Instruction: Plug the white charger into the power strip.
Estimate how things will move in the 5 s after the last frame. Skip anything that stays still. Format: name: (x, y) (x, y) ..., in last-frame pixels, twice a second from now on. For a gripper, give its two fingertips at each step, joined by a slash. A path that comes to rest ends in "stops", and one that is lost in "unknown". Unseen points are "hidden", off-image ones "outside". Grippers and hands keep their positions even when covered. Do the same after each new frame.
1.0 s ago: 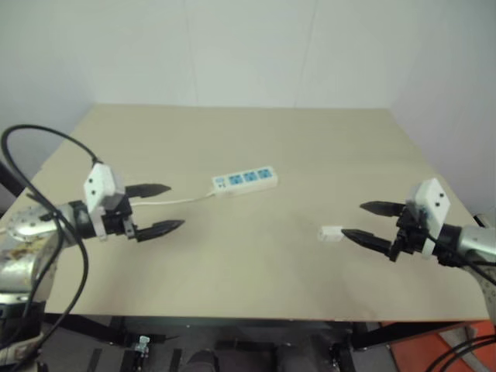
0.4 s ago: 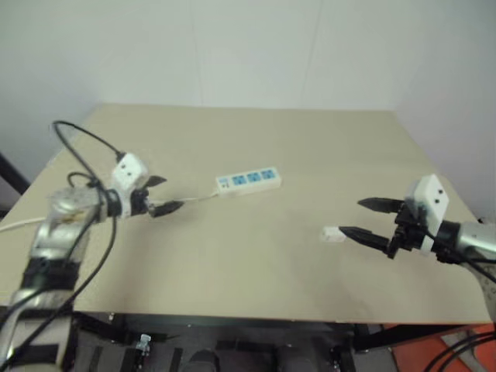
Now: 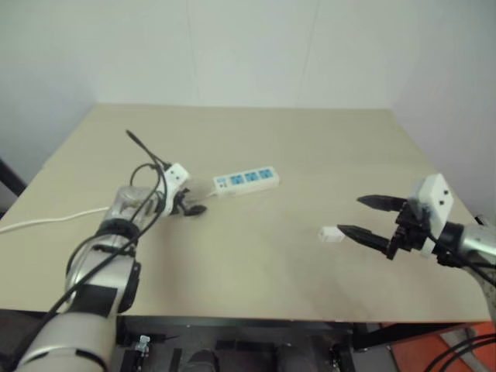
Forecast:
white power strip with blue sockets: (246, 181) (248, 194) (249, 213) (250, 226) (251, 227) (253, 227) (254, 232) (262, 252) (264, 258) stops
white charger: (332, 234) (332, 234) (332, 234) (332, 234) (332, 234) (332, 234) (332, 234) (332, 234) (332, 234) (320, 235) (291, 232)
left gripper: (191, 190)/(207, 208) (197, 208)/(207, 222) (200, 232)/(206, 246) (202, 238)/(209, 258) (215, 230)/(224, 253) (228, 222)/(239, 249) (230, 225)/(239, 250) (236, 239)/(241, 267) (238, 243)/(242, 272) stops
right gripper: (357, 199)/(336, 226) (355, 199)/(334, 226) (354, 198)/(334, 226) (353, 193)/(332, 222) (349, 193)/(328, 222) (345, 192)/(323, 222) (337, 195)/(319, 225) (328, 214)/(323, 245) (324, 226)/(322, 249) (312, 231)/(311, 244) (283, 226)/(280, 238)

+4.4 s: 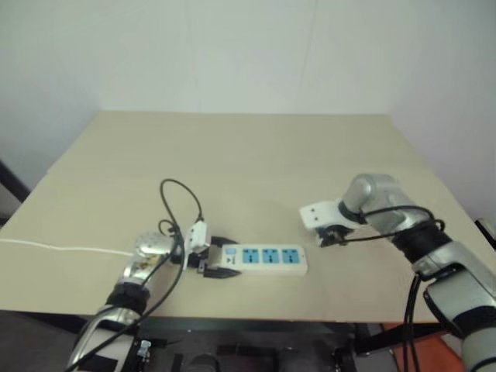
white charger: (328, 236) (299, 233) (269, 230) (248, 231) (253, 233) (250, 239) (255, 242) (258, 245) (259, 247) stops
right gripper: (319, 232)/(319, 246) (290, 227)/(289, 240) (261, 223)/(258, 234) (240, 223)/(236, 233) (245, 225)/(240, 235) (243, 230)/(238, 241) (248, 233)/(243, 244) (251, 235)/(247, 247) (253, 237)/(249, 251) (252, 238)/(247, 254) (252, 239)/(246, 260)

